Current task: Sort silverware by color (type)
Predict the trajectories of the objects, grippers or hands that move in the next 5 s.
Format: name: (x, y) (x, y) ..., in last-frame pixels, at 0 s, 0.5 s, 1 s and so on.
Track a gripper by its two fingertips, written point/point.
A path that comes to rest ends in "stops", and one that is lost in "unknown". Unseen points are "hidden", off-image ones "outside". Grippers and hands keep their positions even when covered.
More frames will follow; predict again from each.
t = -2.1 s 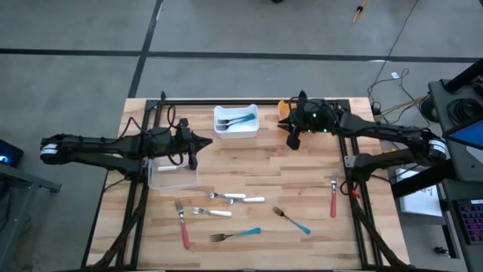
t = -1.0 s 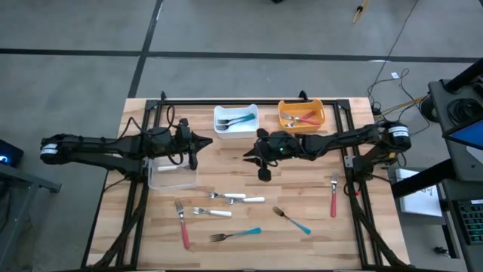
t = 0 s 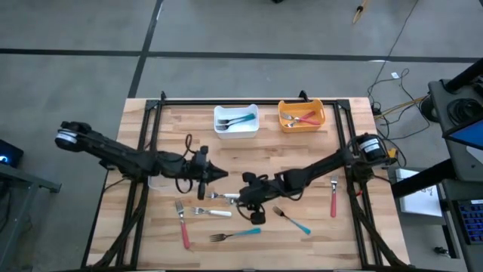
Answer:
white-handled fork: (226, 196) (226, 196) (226, 196) (226, 196) (225, 194) (225, 188) (229, 185) (236, 180) (238, 179) (250, 164) (243, 150)
robot's right gripper: (237, 206)/(236, 203) (238, 209)/(237, 206) (232, 200)/(232, 197) (228, 197)/(228, 191) (229, 195)/(230, 188) (229, 189)/(229, 187) (233, 184)/(233, 182) (235, 181)/(235, 179) (236, 179)/(236, 178) (249, 164)/(249, 163) (252, 151)/(252, 150)

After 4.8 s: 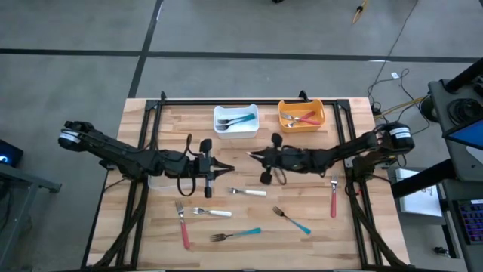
white-handled fork: (244, 153) (241, 146) (246, 170) (252, 200) (256, 233) (256, 233) (256, 233) (256, 233) (256, 233) (257, 216) (260, 191)
robot's left gripper: (235, 168)/(235, 168) (238, 165)/(238, 165) (238, 157)/(239, 163) (245, 162)/(246, 171) (236, 159)/(237, 167) (235, 161)/(235, 168) (235, 167)/(234, 174) (234, 167)/(234, 174) (235, 166)/(235, 173) (237, 159)/(236, 166) (235, 152)/(235, 160)
robot's right gripper: (250, 155)/(250, 154) (251, 151)/(251, 151) (248, 159)/(248, 159) (246, 167)/(246, 167) (257, 184)/(257, 184) (259, 211)/(259, 211) (256, 222)/(254, 220) (258, 225)/(251, 220) (257, 221)/(252, 217) (260, 212)/(259, 211) (262, 197)/(262, 197)

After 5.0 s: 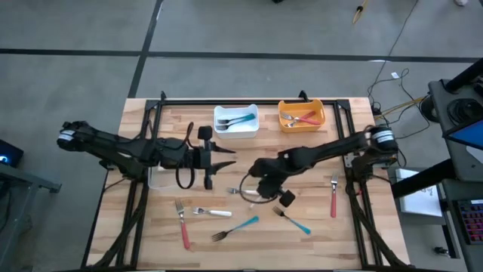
white-handled fork: (260, 191) (254, 183) (248, 175) (246, 172) (240, 167) (234, 166) (228, 165) (222, 164) (230, 166) (235, 168) (237, 166)
robot's left gripper: (235, 152)/(235, 160) (232, 159)/(231, 166) (234, 156)/(235, 164) (235, 163)/(234, 170) (236, 166)/(235, 173) (237, 166)/(237, 168) (236, 162)/(236, 162) (228, 165)/(228, 165) (236, 167)/(236, 168) (240, 170)/(240, 170) (240, 169)/(240, 170)
robot's right gripper: (262, 197)/(262, 197) (256, 187)/(256, 187) (245, 174)/(244, 173) (242, 171)/(242, 170) (237, 167)/(237, 167) (237, 166)/(237, 165) (236, 164)/(236, 159) (243, 163)/(244, 154) (242, 167)/(242, 157) (238, 166)/(238, 158) (238, 162)/(238, 162)

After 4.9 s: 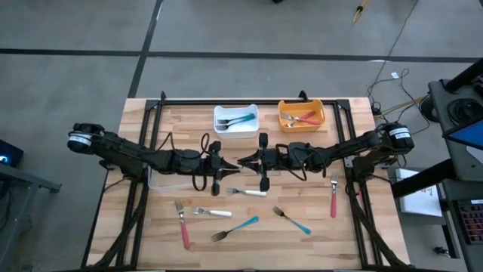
white-handled fork: (235, 168) (244, 161) (252, 153) (252, 145) (246, 144) (245, 145) (244, 146) (239, 145) (225, 147) (196, 157) (176, 167)
robot's left gripper: (240, 169)/(240, 170) (240, 156)/(242, 164) (239, 144)/(242, 155) (247, 139)/(252, 150) (247, 139)/(251, 146) (248, 142)/(249, 144) (246, 138)/(251, 145) (248, 142)/(249, 143) (230, 143)/(231, 145) (194, 160)/(195, 162) (162, 168)/(163, 169)
robot's right gripper: (238, 162)/(238, 162) (241, 156)/(241, 156) (257, 139)/(257, 139) (256, 135)/(256, 135) (254, 133)/(254, 133) (254, 133)/(254, 133) (252, 133)/(252, 133) (251, 134)/(251, 134) (248, 138)/(252, 133) (254, 138)/(258, 132) (254, 138)/(258, 133)

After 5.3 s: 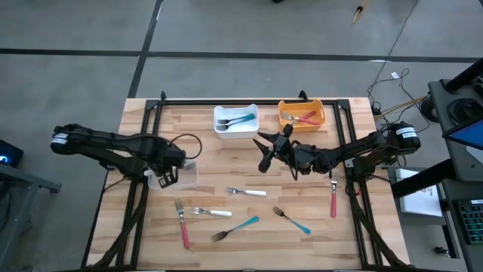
robot's left gripper: (163, 168)/(164, 169) (167, 169)/(168, 170) (170, 171)/(170, 172) (170, 171)/(170, 173) (171, 171)/(172, 173) (174, 169)/(175, 172) (206, 162)/(207, 166) (228, 158)/(227, 162) (227, 157)/(227, 161) (225, 151)/(225, 155) (220, 153)/(220, 156)
robot's right gripper: (253, 139)/(257, 134) (253, 139)/(257, 135) (253, 140)/(257, 134) (253, 139)/(257, 135) (253, 139)/(257, 135) (253, 139)/(257, 135) (252, 141)/(255, 137) (256, 151)/(258, 146) (272, 182)/(275, 178) (283, 209)/(287, 207) (289, 226)/(291, 222)

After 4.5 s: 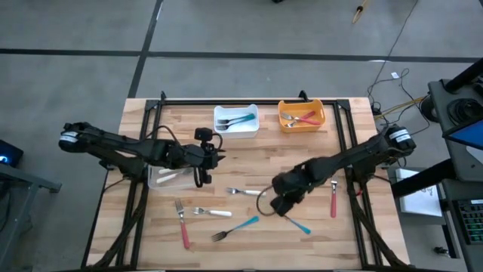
teal-handled fork: (291, 220) (291, 220) (291, 220) (291, 220) (287, 212) (277, 187) (274, 152) (278, 117) (282, 113) (287, 110) (287, 105)
robot's left gripper: (225, 151)/(225, 155) (220, 153)/(220, 156) (219, 153)/(219, 156) (219, 152)/(219, 156) (219, 152)/(219, 155) (219, 152)/(219, 155) (219, 152)/(219, 155) (217, 148)/(217, 152) (207, 117)/(208, 121) (201, 109)/(202, 112) (199, 105)/(200, 108)
robot's right gripper: (283, 209)/(287, 207) (289, 226)/(291, 222) (286, 219)/(289, 213) (287, 219)/(288, 218) (284, 212)/(284, 212) (276, 186)/(276, 185) (270, 151)/(270, 151) (283, 112)/(283, 112) (293, 102)/(293, 102) (295, 114)/(295, 114) (290, 102)/(290, 102)

